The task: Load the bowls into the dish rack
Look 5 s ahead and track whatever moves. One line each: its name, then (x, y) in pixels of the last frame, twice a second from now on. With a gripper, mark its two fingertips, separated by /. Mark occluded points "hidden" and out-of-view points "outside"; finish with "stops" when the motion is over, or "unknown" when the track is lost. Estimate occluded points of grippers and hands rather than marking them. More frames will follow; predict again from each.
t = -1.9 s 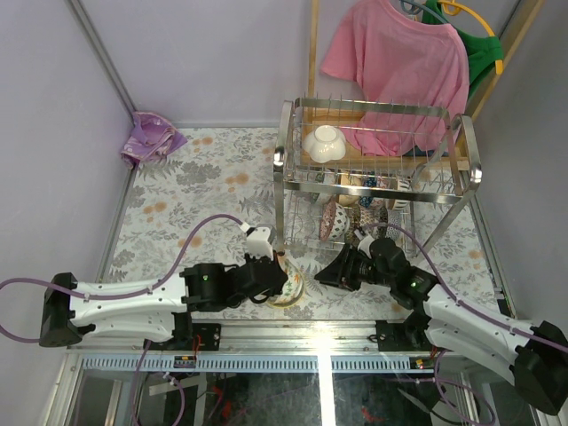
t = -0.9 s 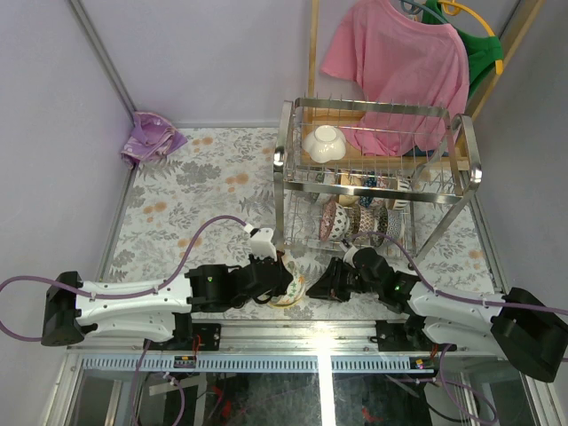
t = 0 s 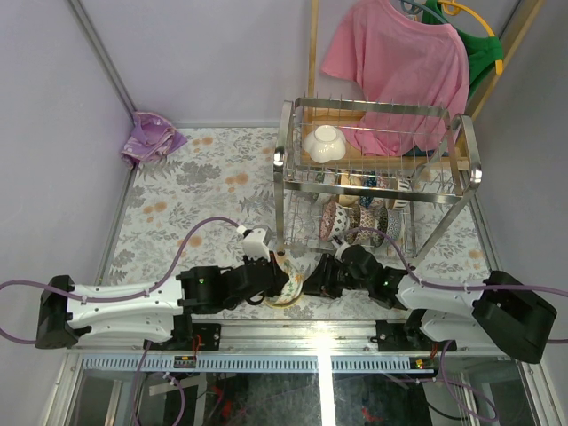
white bowl with orange flowers: (283, 280) (283, 280) (283, 281) (283, 281) (282, 279) (261, 265) (243, 244) (238, 218) (260, 197) (292, 204) (307, 211)
robot's left gripper: (288, 279)/(288, 279) (287, 279)/(291, 280) (288, 283)/(296, 285) (294, 290)/(297, 290) (296, 288)/(296, 288) (277, 273)/(277, 273) (250, 241)/(250, 241) (249, 210)/(249, 210) (269, 179)/(269, 179) (301, 192)/(301, 192) (310, 201)/(310, 201)
robot's right gripper: (299, 289)/(304, 291) (299, 289)/(301, 291) (298, 289)/(301, 290) (298, 289)/(300, 290) (297, 288)/(302, 290) (299, 281)/(316, 285) (309, 274)/(329, 278) (319, 277)/(338, 280) (322, 277)/(342, 280) stops

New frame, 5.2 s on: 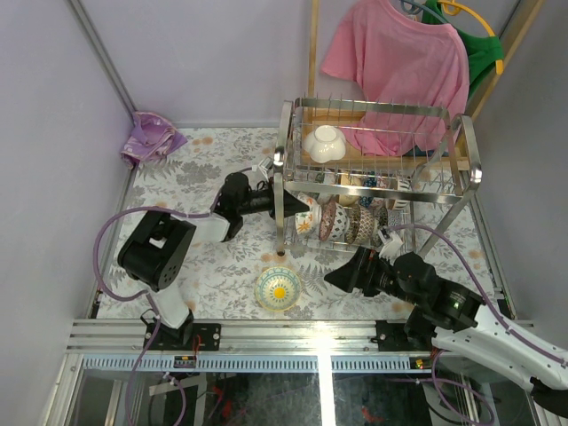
robot's left gripper: (309, 207)/(309, 207) (310, 210)/(310, 210) (312, 213)/(312, 213) (306, 211)/(311, 210) (301, 209)/(311, 207) (284, 203)/(296, 201) (257, 219)/(272, 217) (275, 267)/(292, 270) (285, 298)/(305, 304) (289, 301)/(296, 303) (289, 296)/(289, 296)
robot's right gripper: (325, 277)/(343, 280) (325, 277)/(343, 280) (325, 278)/(343, 281) (326, 278)/(344, 280) (327, 279)/(344, 282) (328, 280)/(346, 283) (329, 281)/(347, 284) (333, 281)/(351, 284) (343, 281)/(361, 284) stops

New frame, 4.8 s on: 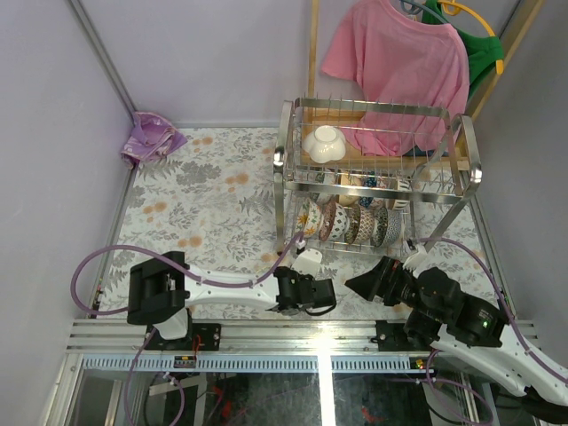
yellow checked bowl: hidden hidden (359, 203) (407, 117) (428, 118) (428, 122) (420, 129) (416, 134) (413, 141) (409, 144) (403, 150)
robot's left gripper: (289, 296)/(289, 296) (312, 283)/(312, 283) (368, 210)/(368, 210) (408, 106)/(408, 106) (425, 108)/(425, 107) (418, 108)/(418, 108) (410, 116)/(410, 116) (412, 117)/(412, 117) (409, 124)/(409, 124) (402, 127)/(404, 122) (395, 132)/(399, 122)
robot's right gripper: (346, 282)/(363, 285) (351, 280)/(368, 283) (368, 272)/(382, 274) (376, 271)/(390, 273) (380, 273)/(392, 275) (390, 272)/(401, 272) (443, 191)/(460, 185) (424, 167)/(455, 163) (441, 175)/(470, 172) (427, 177)/(458, 173) (408, 156)/(448, 153)

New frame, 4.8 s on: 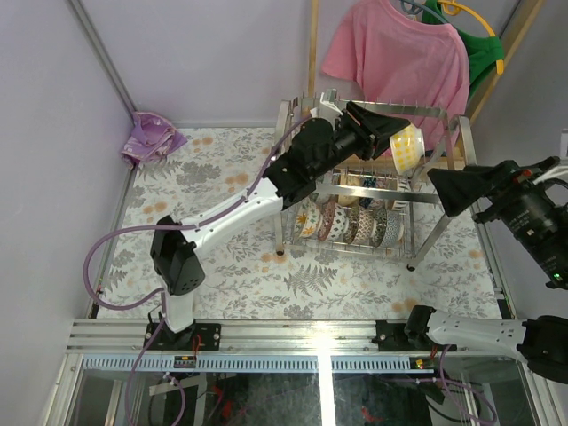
yellow checked bowl: (406, 148) (397, 154) (392, 152) (384, 155) (377, 157) (373, 157) (373, 157) (373, 157) (373, 157) (372, 157) (364, 161)
two-tier metal dish rack: (368, 178) (365, 180) (365, 180) (365, 180) (365, 180) (365, 180) (365, 180) (365, 180) (365, 180) (365, 180) (357, 183)
robot's left gripper: (399, 129)/(402, 120) (390, 137)/(395, 124) (374, 141)/(383, 125) (364, 141)/(378, 126) (349, 144)/(368, 133) (312, 138)/(342, 130) (243, 168)/(274, 165) (233, 218)/(261, 220) (258, 234)/(288, 240) (265, 219)/(280, 220) (266, 222)/(269, 223)
robot's right gripper: (422, 168)/(458, 165) (388, 151)/(432, 147) (377, 162)/(421, 157) (376, 167)/(419, 161) (369, 172)/(410, 165) (369, 199)/(406, 188) (432, 199)/(470, 200) (464, 203)/(501, 212) (459, 207)/(493, 215) (452, 209)/(486, 216) (442, 213)/(476, 218)

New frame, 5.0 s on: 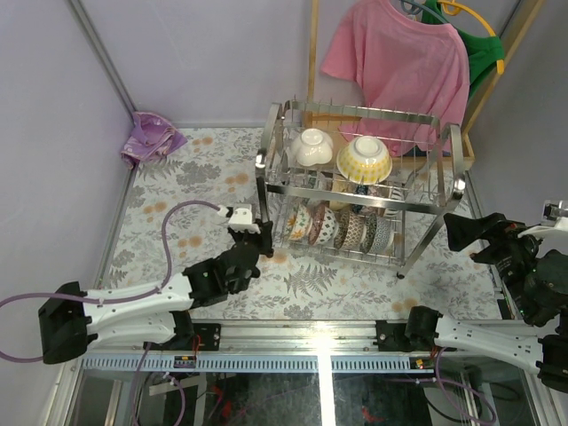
white bowl with orange flowers: (299, 222) (274, 227) (263, 229) (262, 227) (258, 222) (257, 215) (262, 210) stops
yellow checked bowl: (364, 161) (335, 172) (320, 178) (319, 176) (313, 168) (311, 152) (316, 142) stops
two-tier metal dish rack: (357, 183) (325, 192) (311, 197) (309, 195) (303, 188) (301, 176) (308, 168) stops
robot's left gripper: (266, 223)/(269, 223) (234, 231)/(238, 229) (222, 237)/(222, 237) (221, 239)/(221, 239) (220, 247)/(220, 247) (223, 246)/(223, 246) (218, 244)/(223, 242) (216, 241)/(225, 238) (201, 241)/(230, 231) (182, 221)/(207, 204) (178, 218)/(204, 203)
robot's right gripper: (442, 213)/(476, 218) (422, 219)/(455, 222) (391, 254)/(416, 248) (363, 268)/(381, 262) (370, 253)/(380, 251) (365, 225)/(375, 226) (378, 210)/(387, 211) (375, 216)/(398, 218) (392, 227)/(423, 235) (403, 214)/(435, 229) (419, 222)/(448, 237)

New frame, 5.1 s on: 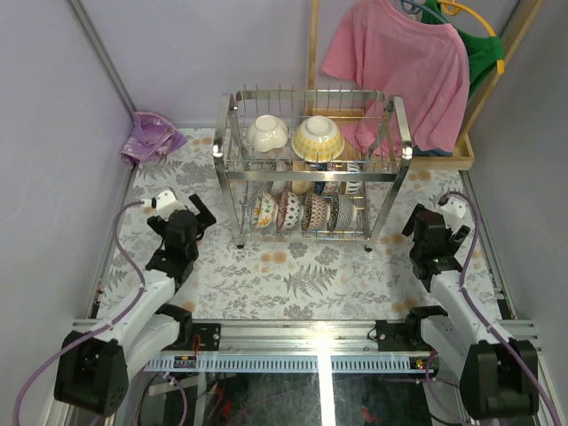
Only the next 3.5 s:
robot's left gripper: (177, 218)/(204, 205) (178, 215)/(206, 205) (183, 224)/(212, 218) (178, 216)/(207, 209) (177, 222)/(206, 215) stops
robot's right gripper: (419, 224)/(448, 239) (425, 223)/(455, 237) (406, 236)/(437, 243) (393, 235)/(424, 237) (396, 239)/(427, 242) (391, 239)/(422, 239) (391, 238)/(422, 239) (390, 232)/(422, 231)

